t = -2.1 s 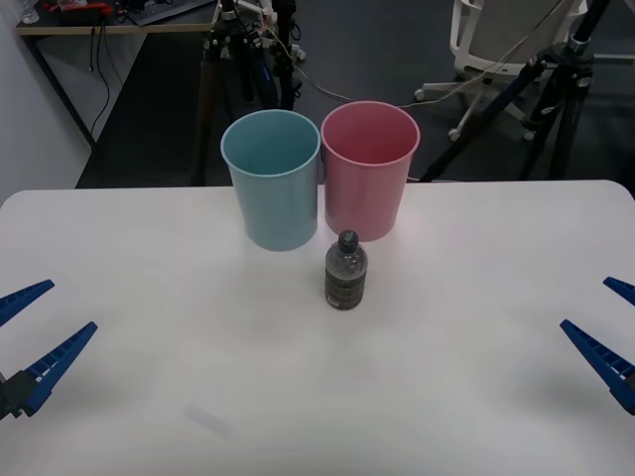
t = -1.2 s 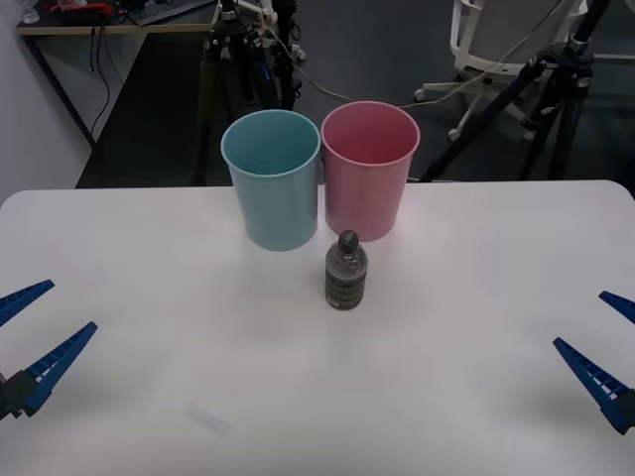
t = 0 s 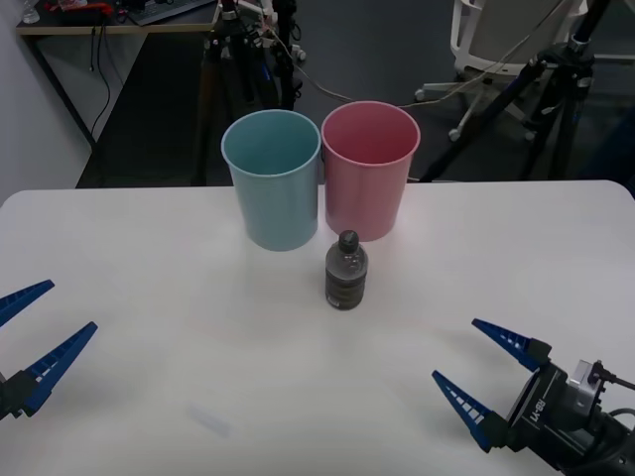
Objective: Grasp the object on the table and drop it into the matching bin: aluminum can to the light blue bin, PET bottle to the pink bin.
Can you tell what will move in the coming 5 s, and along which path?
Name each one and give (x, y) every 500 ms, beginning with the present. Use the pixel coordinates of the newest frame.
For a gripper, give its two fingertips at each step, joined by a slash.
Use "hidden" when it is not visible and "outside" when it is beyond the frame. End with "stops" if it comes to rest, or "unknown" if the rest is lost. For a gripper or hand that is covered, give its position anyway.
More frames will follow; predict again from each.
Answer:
clear PET bottle with black cap: (346, 273) (346, 273) (346, 273) (346, 273) (346, 273) (346, 273) (347, 272) (349, 271) (356, 274) (391, 284) (454, 297)
robot's right gripper: (440, 374)/(476, 326) (397, 347)/(432, 303) (363, 325)/(402, 287) (337, 311)/(376, 276) (330, 293)/(371, 262) (317, 280)/(361, 251) (316, 273)/(360, 245) (327, 264)/(344, 253) (331, 263)/(343, 255) (365, 273)/(376, 264) (433, 295)/(446, 286)

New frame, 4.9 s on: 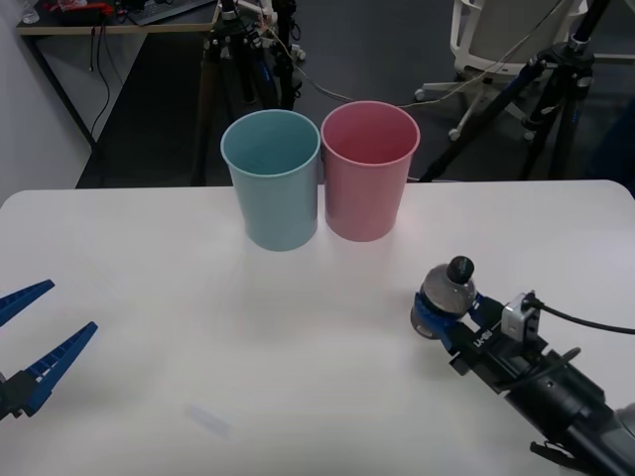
clear PET bottle with black cap: (443, 297) (523, 294) (551, 228) (554, 123) (490, 60) (441, 47) (405, 48) (388, 54) (377, 67) (370, 120) (369, 168)
robot's right gripper: (422, 292)/(435, 282) (496, 290)/(509, 279) (517, 222)/(530, 212) (518, 120)/(533, 113) (459, 60)/(473, 56) (413, 47)/(427, 45) (382, 49)/(397, 47) (366, 53)/(381, 51) (359, 56)/(374, 54) (340, 55)/(392, 46) (341, 53)/(393, 44)

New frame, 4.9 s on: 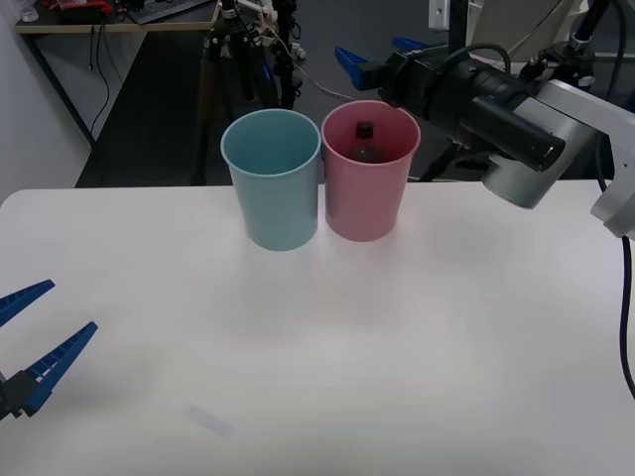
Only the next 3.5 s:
clear PET bottle with black cap: (364, 166) (371, 178) (368, 187) stops
robot's right gripper: (341, 53)/(393, 45) (341, 50)/(393, 39) (350, 50)/(402, 35) (384, 60)/(438, 39) (455, 108)/(512, 84) (493, 184)/(544, 154) (509, 248)/(563, 215) (504, 300)/(553, 260)

